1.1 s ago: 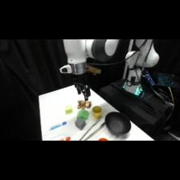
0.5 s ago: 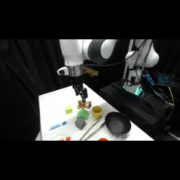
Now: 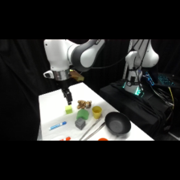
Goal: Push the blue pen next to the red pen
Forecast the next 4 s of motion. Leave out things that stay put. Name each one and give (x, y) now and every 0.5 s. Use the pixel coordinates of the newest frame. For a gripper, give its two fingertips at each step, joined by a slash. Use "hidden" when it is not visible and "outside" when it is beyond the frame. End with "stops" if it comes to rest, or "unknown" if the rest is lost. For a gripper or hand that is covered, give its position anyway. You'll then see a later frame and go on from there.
blue pen: (58, 126) (58, 126) (58, 126) (58, 126) (58, 126) (58, 127) (60, 138) hidden hidden
black robot gripper: (66, 99)/(70, 104) (59, 108)/(60, 109) (58, 112)/(59, 113) (57, 115)/(58, 116) (56, 119)/(57, 120) (58, 124)/(58, 126) (62, 138)/(63, 140) (69, 140)/(70, 141) (75, 141)/(76, 143)

